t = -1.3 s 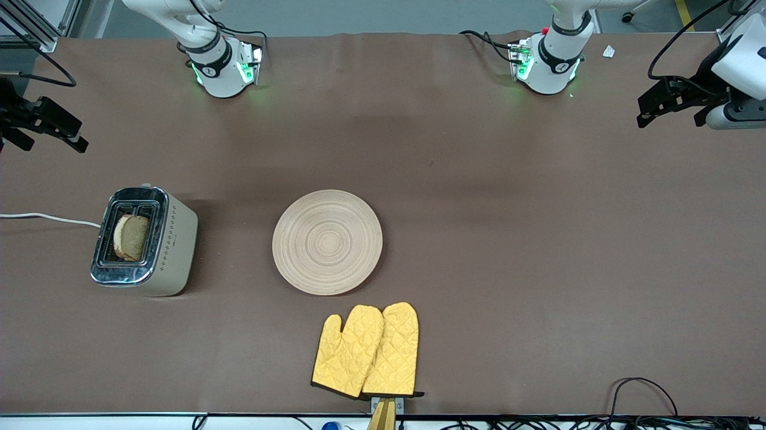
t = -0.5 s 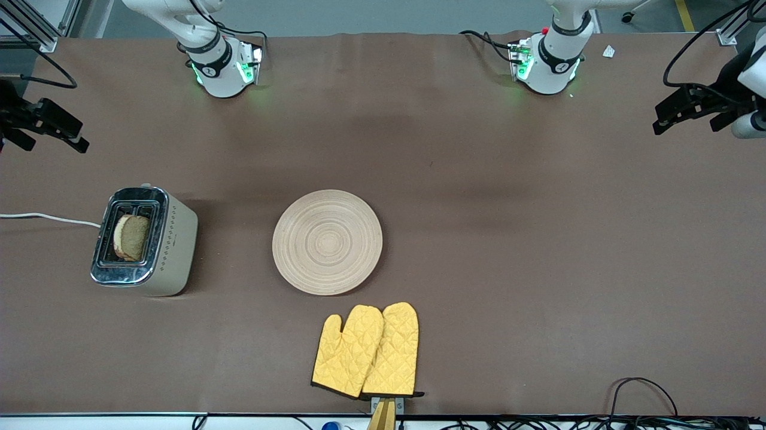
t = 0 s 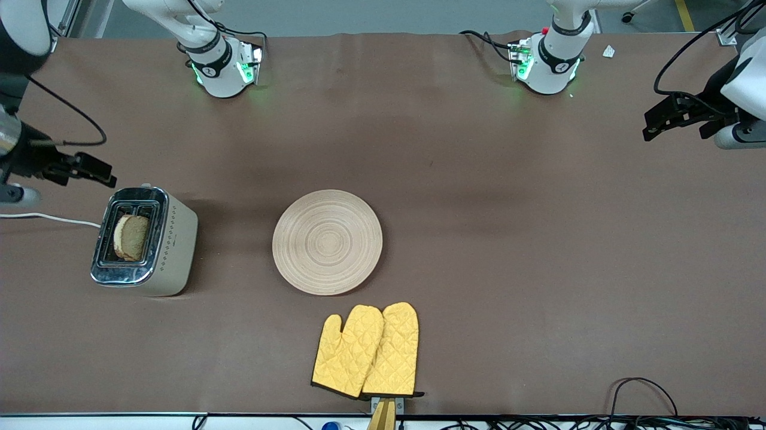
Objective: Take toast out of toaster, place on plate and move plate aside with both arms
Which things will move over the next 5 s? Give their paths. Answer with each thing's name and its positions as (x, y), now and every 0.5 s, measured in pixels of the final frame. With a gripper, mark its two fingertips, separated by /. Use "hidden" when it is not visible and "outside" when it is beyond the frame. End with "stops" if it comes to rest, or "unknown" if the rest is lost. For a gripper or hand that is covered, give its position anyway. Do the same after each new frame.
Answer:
slice of toast: (134, 238) (134, 238) (134, 238) (134, 238) (124, 229) (128, 216) (222, 221) (281, 233) (327, 240) (326, 238) (315, 238)
robot's left gripper: (647, 136)/(698, 135) (643, 134)/(695, 133) (644, 134)/(696, 133) (635, 132)/(687, 130) (638, 132)/(690, 130) (645, 128)/(698, 126) (648, 126)/(702, 124) (649, 125)/(703, 123) (655, 125)/(709, 122) (644, 131)/(695, 128) (620, 147)/(662, 147)
robot's right gripper: (68, 181)/(113, 183) (86, 226)/(126, 226) (106, 239)/(137, 238) (118, 238)/(129, 238) (115, 236)/(117, 236) (107, 210)/(109, 210) (203, 214)/(205, 214) (289, 236)/(290, 236) (312, 238)/(314, 238) (311, 236)/(322, 239) (264, 238)/(293, 246)

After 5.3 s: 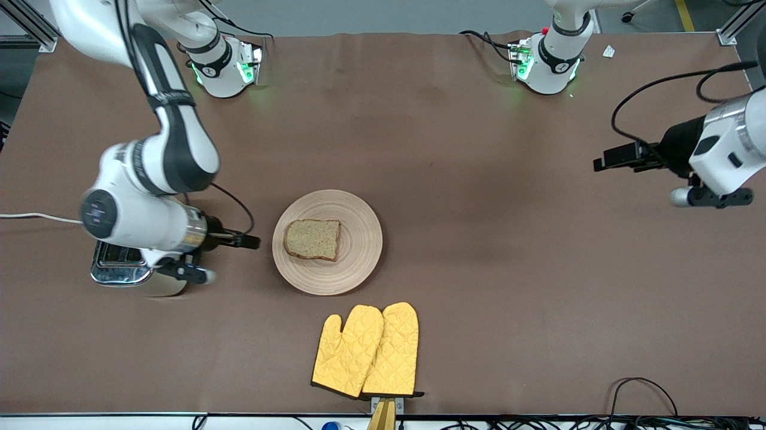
slice of toast: (312, 239) (312, 239) (312, 239) (312, 239) (312, 239) (312, 239) (311, 239) (320, 253) (342, 281) (368, 308) (439, 317)
round wooden plate: (327, 242) (327, 242) (327, 242) (327, 242) (327, 242) (327, 242) (326, 242) (336, 255) (359, 282) (387, 307) (460, 317)
robot's left gripper: (594, 167)/(630, 168) (550, 195)/(575, 200) (477, 226)/(497, 234) (425, 241)/(437, 247) (386, 250)/(397, 254) (375, 256)/(384, 260) (371, 251)/(378, 254) (368, 250)/(370, 251) (375, 269)/(377, 270) (445, 303)/(447, 303) (518, 310)/(519, 310)
robot's right gripper: (223, 236)/(254, 243) (113, 223)/(150, 225) (46, 195)/(95, 194) (34, 168)/(84, 168) (23, 162)/(75, 162) (23, 158)/(75, 158) (16, 166)/(68, 167) (14, 175)/(64, 178) (11, 172)/(61, 175) (6, 172)/(57, 175) (4, 171)/(55, 175)

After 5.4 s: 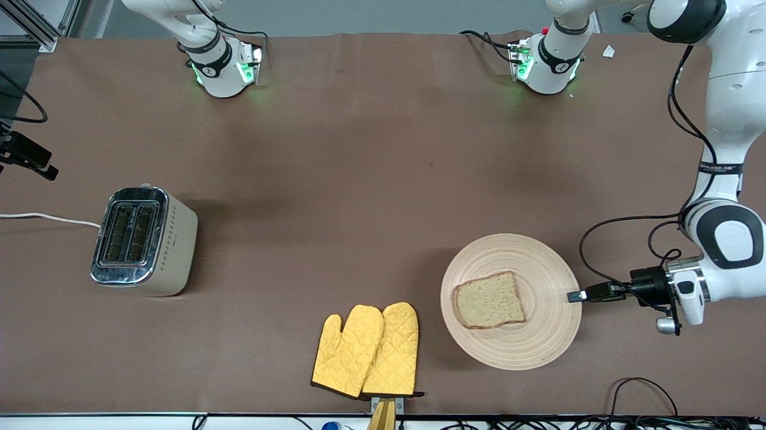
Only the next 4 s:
slice of toast: (490, 300) (514, 285) (532, 275) (547, 269) stops
round wooden plate: (511, 301) (535, 285) (551, 275) (564, 268) stops
robot's left gripper: (568, 299)/(569, 299) (589, 284)/(590, 285) (612, 272)/(612, 273) (613, 262)/(614, 264) (651, 265)/(665, 273) (661, 275)/(691, 283) (621, 254)/(663, 257) (641, 206)/(691, 208) (656, 146)/(712, 145)

